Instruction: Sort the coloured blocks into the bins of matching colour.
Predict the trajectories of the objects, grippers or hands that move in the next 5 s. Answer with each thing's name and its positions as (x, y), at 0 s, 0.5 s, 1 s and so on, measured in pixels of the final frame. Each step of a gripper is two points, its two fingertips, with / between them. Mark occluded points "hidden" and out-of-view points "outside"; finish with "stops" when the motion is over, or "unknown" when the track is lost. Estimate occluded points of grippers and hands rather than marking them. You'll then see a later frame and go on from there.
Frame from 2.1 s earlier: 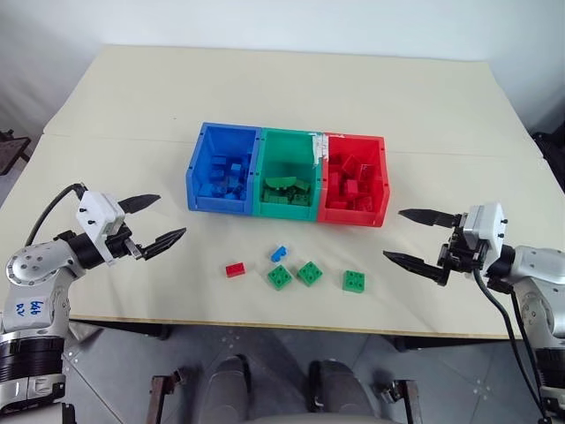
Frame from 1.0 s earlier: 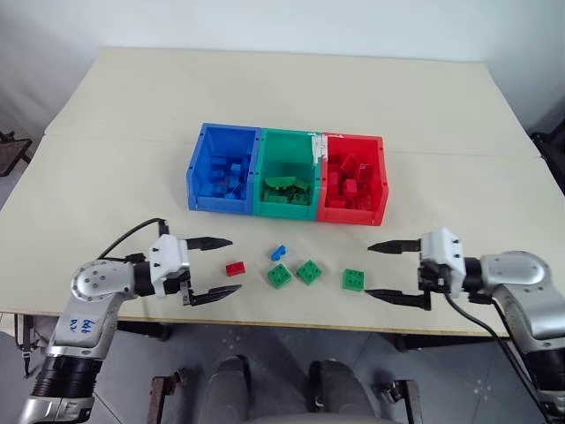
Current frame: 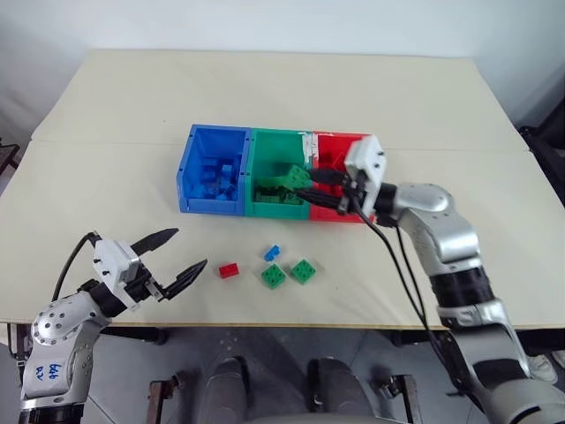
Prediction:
green square block: (298, 179) (283, 182) (285, 193) (283, 193) (280, 193) (277, 193) (274, 193) (273, 194) (275, 194) (277, 193) (281, 193)
green square block: (303, 271) (305, 272) (305, 272) (304, 271) (301, 271) (295, 251) (280, 170) (283, 178) (285, 178) (288, 178) (292, 178)
left gripper: (178, 230)/(207, 260) (179, 226)/(207, 256) (223, 230)/(239, 269) (227, 241)/(239, 283) (199, 252)/(214, 292) (192, 249)/(212, 287) (178, 228)/(206, 260) (178, 228)/(205, 260) (183, 235)/(203, 271) (188, 243)/(200, 283) (252, 257)/(264, 298)
right gripper: (305, 172)/(293, 191) (307, 165)/(292, 195) (366, 211)/(354, 252) (353, 240)/(353, 281) (294, 244)/(305, 281) (296, 242)/(297, 262) (286, 158)/(277, 181) (300, 148)/(287, 186) (343, 193)/(334, 235) (386, 238)/(380, 284) (384, 225)/(376, 275)

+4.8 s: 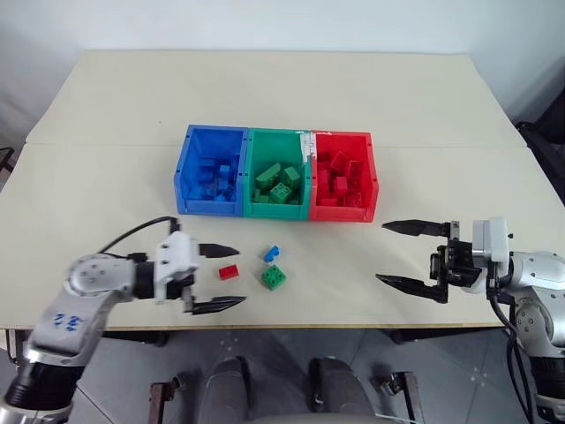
green square block: (280, 193) (282, 193) (285, 193) (291, 192) (287, 195) stops
green square block: (290, 178) (293, 178) (295, 178) (302, 178) (300, 180) stops
green square block: (274, 277) (275, 276) (275, 270) (258, 190) (289, 179) (299, 173) stops
small blue block: (271, 254) (274, 253) (275, 253) (280, 253) (279, 253) (276, 253) (276, 253) (276, 253) (275, 252) (276, 242) (221, 170)
left gripper: (239, 253)/(247, 298) (270, 263)/(290, 299) (271, 262)/(283, 283) (254, 185)/(264, 202) (261, 157)/(280, 185) (215, 164)/(238, 199) (136, 222)/(161, 255) (230, 223)/(251, 258) (265, 236)/(282, 260) (274, 238)/(281, 248) (218, 170)/(227, 174)
right gripper: (381, 225)/(375, 276) (388, 224)/(377, 273) (388, 222)/(376, 272) (418, 199)/(394, 242) (420, 196)/(391, 238) (393, 199)/(372, 245) (352, 221)/(350, 271) (389, 233)/(380, 278) (399, 247)/(387, 291) (398, 240)/(384, 284) (385, 213)/(367, 257)

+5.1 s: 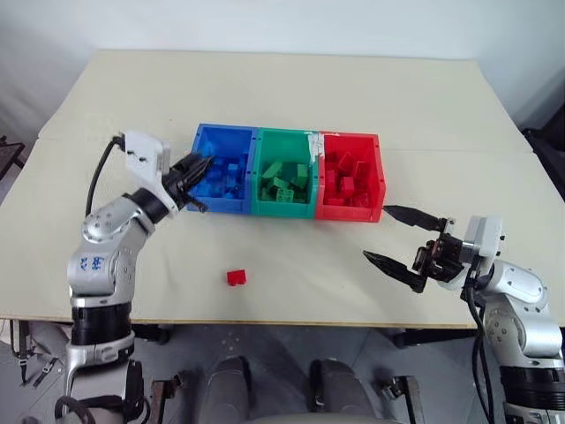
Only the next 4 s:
small blue block: (207, 152) (215, 186) (214, 187) (213, 188) (213, 188) (220, 187) (220, 186) hidden (220, 186)
small red block: (237, 277) (232, 280) (231, 281) (230, 281) (230, 282) (261, 251) (335, 181) (347, 181) (345, 186)
left gripper: (203, 153)/(214, 156) (192, 148)/(223, 164) (207, 187)/(229, 212) (221, 227)/(235, 260) (238, 264)/(245, 299) (268, 241)/(274, 261) (340, 170)/(351, 185) (340, 153)/(352, 185) (229, 203)/(243, 239)
right gripper: (382, 207)/(363, 251) (379, 204)/(358, 247) (380, 219)/(366, 264) (381, 234)/(374, 281) (383, 246)/(381, 296) (404, 231)/(388, 275) (438, 223)/(403, 255) (435, 218)/(396, 249) (392, 224)/(371, 262)

